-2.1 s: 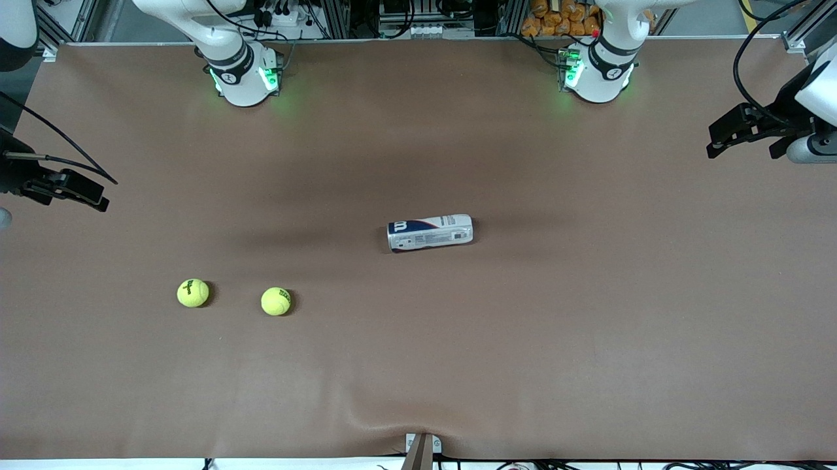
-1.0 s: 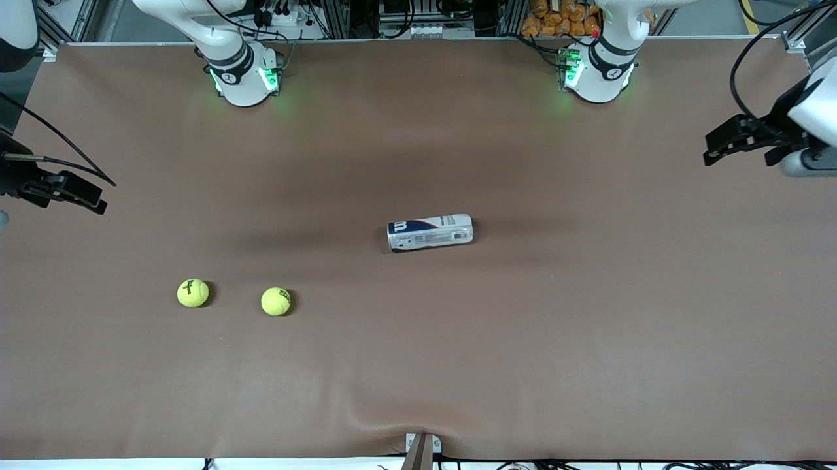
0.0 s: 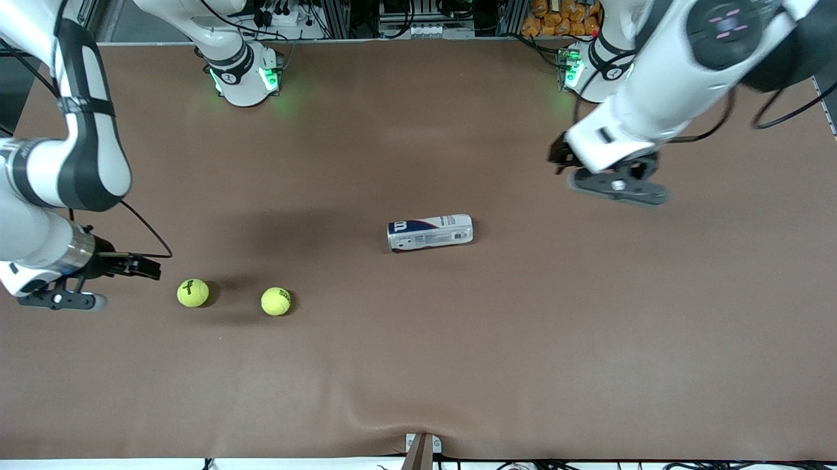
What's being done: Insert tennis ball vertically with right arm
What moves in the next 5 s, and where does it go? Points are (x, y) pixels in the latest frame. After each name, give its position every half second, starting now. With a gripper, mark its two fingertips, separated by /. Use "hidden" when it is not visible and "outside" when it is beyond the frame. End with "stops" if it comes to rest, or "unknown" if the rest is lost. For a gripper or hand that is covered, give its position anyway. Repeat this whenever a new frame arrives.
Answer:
yellow tennis ball: (192, 292) (192, 292) (192, 292) (192, 292) (192, 292) (192, 293) (188, 296) (181, 300) stops
robot's left gripper: (559, 170)/(610, 181) (488, 175)/(531, 194) (441, 181)/(475, 205) (416, 202)/(440, 230) (398, 206)/(417, 234) (398, 217)/(411, 246) (397, 218)/(407, 248) (398, 220)/(405, 250) (399, 222)/(405, 252) stops
robot's right gripper: (115, 273)/(157, 276) (151, 281)/(188, 283) (166, 287)/(201, 289) (174, 290)/(209, 291) (177, 292)/(211, 294) (180, 295)/(204, 294) (178, 296)/(203, 294) (168, 303)/(194, 301) stops

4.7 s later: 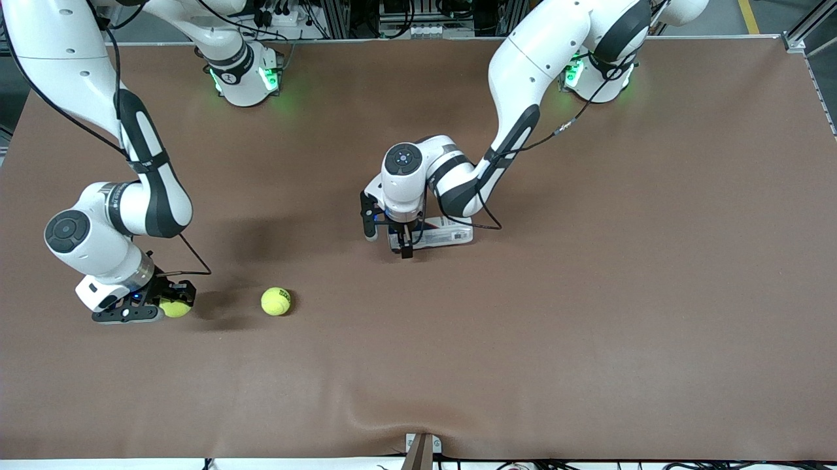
white and blue tennis ball can: (430, 232) (428, 233) (418, 230) (407, 228) (398, 231) (379, 217) (361, 206) (351, 200) stops
robot's left gripper: (399, 224)/(404, 253) (399, 231)/(403, 252) (386, 230)/(391, 252) (369, 227)/(381, 250) (360, 240)/(378, 261) (342, 226)/(361, 244) (327, 218)/(350, 231) (321, 212)/(347, 221) (318, 208)/(346, 214) (323, 210)/(350, 215) (328, 208)/(355, 210)

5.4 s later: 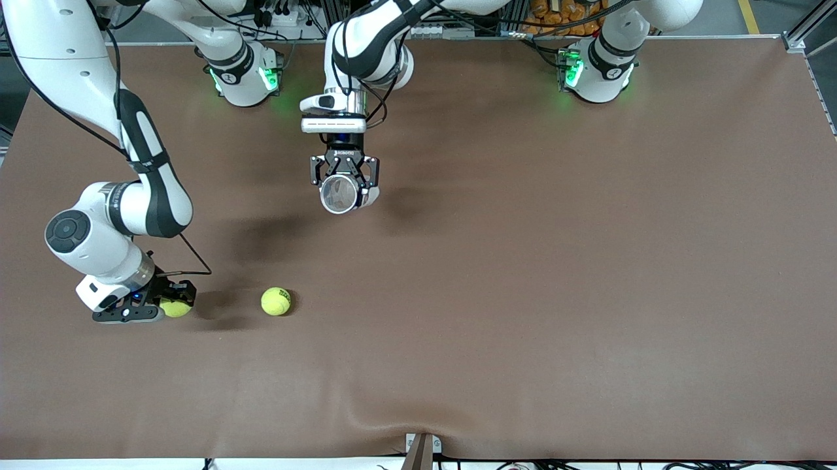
yellow tennis ball: (175, 303) (180, 304) (226, 273) (271, 245) (308, 225) (333, 216) (350, 217) (354, 217) (353, 217) (358, 223) (367, 237)
white and blue tennis ball can: (348, 192) (351, 202) (354, 212) (357, 219) (359, 223) stops
robot's left gripper: (330, 207)/(357, 208) (333, 215)/(360, 216) (334, 221)/(361, 223) (339, 229)/(367, 230) (339, 229)/(369, 231) stops
robot's right gripper: (163, 304)/(189, 303) (168, 305)/(194, 305) (216, 272)/(245, 274) (257, 240)/(287, 244) (297, 221)/(326, 225) (325, 210)/(353, 214) (338, 213)/(365, 217) (332, 211)/(371, 218) (328, 213)/(366, 220) (327, 215)/(365, 223) (314, 221)/(352, 229)

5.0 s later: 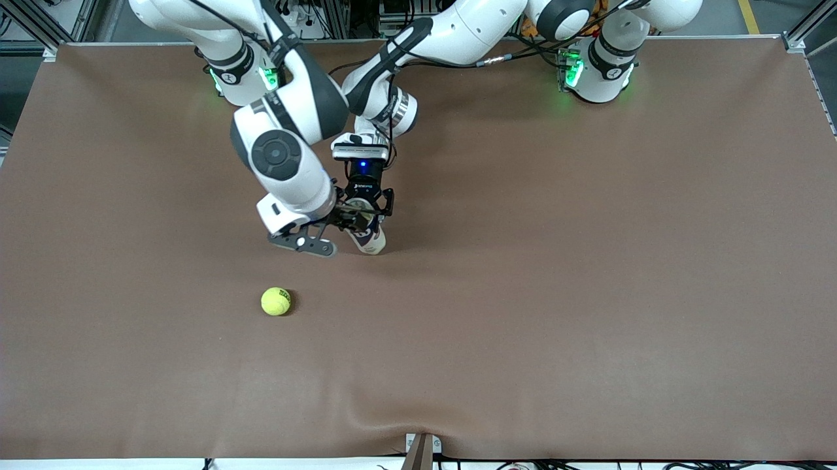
yellow tennis ball: (276, 302) (276, 302) (276, 302) (275, 302) (272, 302) (268, 303) (267, 303) (267, 303) (266, 302) (278, 287) (314, 249)
robot's right gripper: (314, 221)/(352, 230) (255, 258)/(293, 266) (252, 291)/(289, 295) (263, 302)/(298, 305) (257, 304)/(291, 307) (250, 305)/(285, 308) (240, 307)/(275, 310) (250, 303)/(283, 306) (256, 304)/(279, 307) (260, 288)/(286, 292) (304, 244)/(331, 251)

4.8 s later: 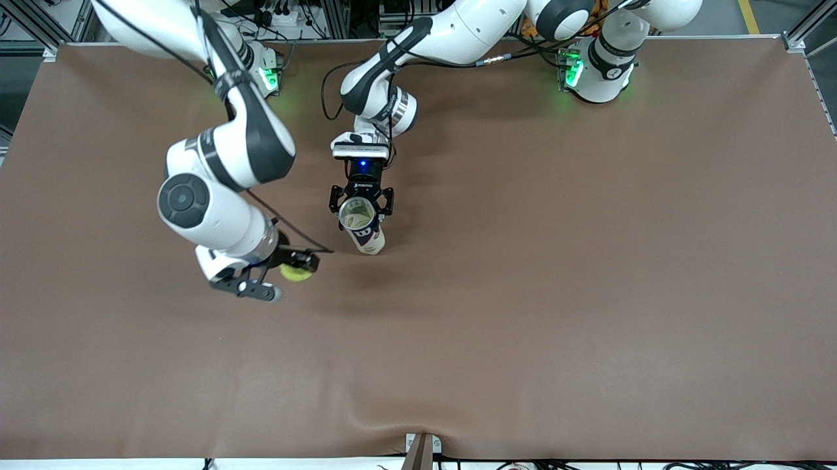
yellow tennis ball: (296, 266) (330, 234) (351, 216) (356, 214) (358, 218) (360, 222) stops
robot's left gripper: (342, 230)/(374, 232) (342, 230)/(374, 232) (341, 228)/(374, 230) (341, 228)/(374, 230) (341, 228)/(375, 230) (339, 226)/(377, 228) (336, 220)/(374, 223) (341, 221)/(378, 223) (344, 214)/(380, 216) (349, 197)/(384, 198) (348, 173)/(382, 173)
robot's right gripper: (285, 263)/(311, 268) (324, 226)/(350, 234) (340, 207)/(367, 215) (339, 202)/(370, 211) (334, 201)/(372, 212) (276, 233)/(315, 248) (167, 253)/(209, 265) (94, 236)/(141, 243) (24, 201)/(77, 205) (15, 193)/(69, 198) (10, 198)/(68, 196)

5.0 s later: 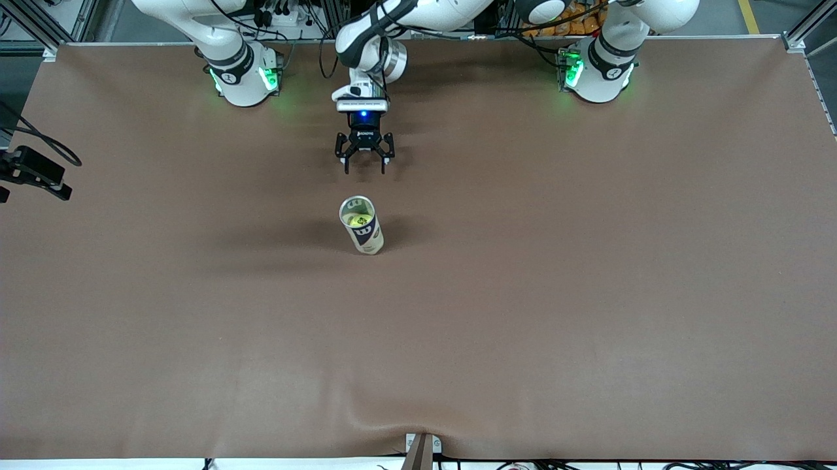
robot's left gripper: (348, 173)/(382, 173) (344, 155)/(378, 153) (324, 125)/(361, 121) (324, 83)/(368, 77) (352, 59)/(403, 54) (433, 95)/(484, 78) (547, 165)/(600, 145) (679, 204)/(733, 190) (752, 187)/(811, 179) (764, 156)/(824, 149) (750, 147)/(808, 144)
robot's right gripper: (10, 198)/(68, 196) outside/(56, 194) stops

